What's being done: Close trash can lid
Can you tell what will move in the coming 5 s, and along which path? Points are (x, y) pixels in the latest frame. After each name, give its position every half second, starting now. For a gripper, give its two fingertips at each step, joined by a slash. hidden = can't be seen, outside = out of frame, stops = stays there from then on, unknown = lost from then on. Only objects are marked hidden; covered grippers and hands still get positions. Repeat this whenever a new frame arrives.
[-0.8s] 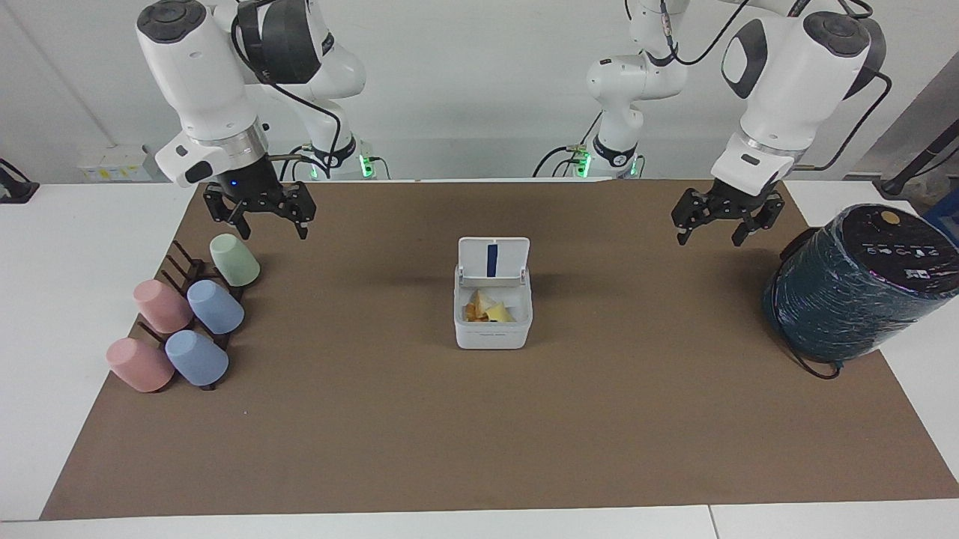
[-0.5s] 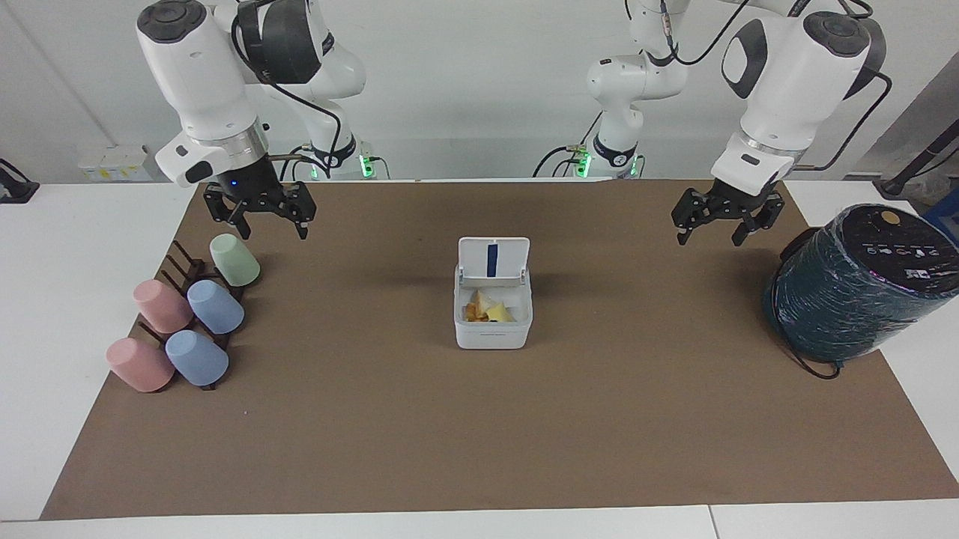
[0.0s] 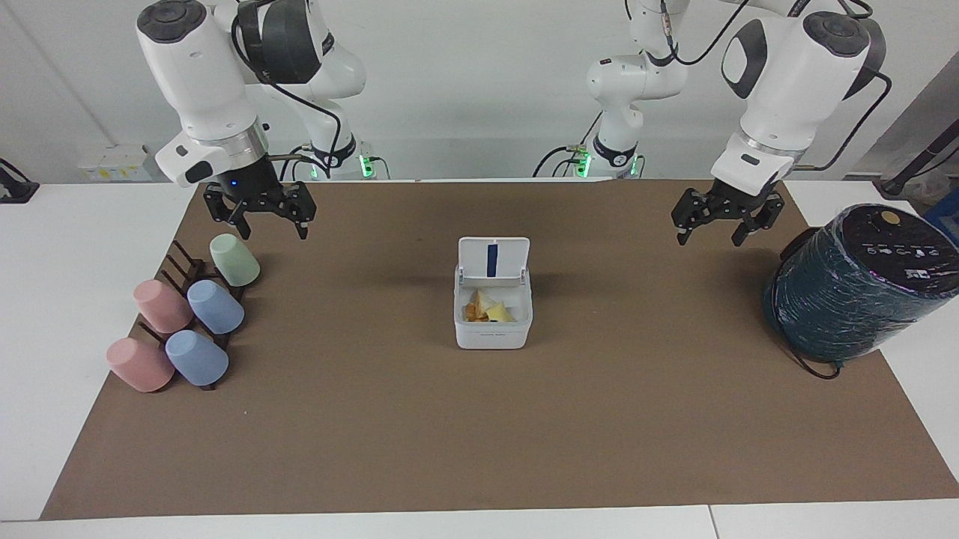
white trash can lid: (493, 258) (493, 258) (493, 258) (493, 258) (492, 262) (491, 270) (491, 284) stops
right gripper: (682, 244)/(737, 246) (672, 243)/(729, 246) (638, 237)/(674, 239) (571, 222)/(586, 222) (530, 237)/(539, 237) (517, 274)/(525, 276) (506, 294)/(513, 296) (488, 299)/(496, 300) (487, 303)/(495, 304) (506, 305)/(515, 306) (594, 288)/(610, 287)

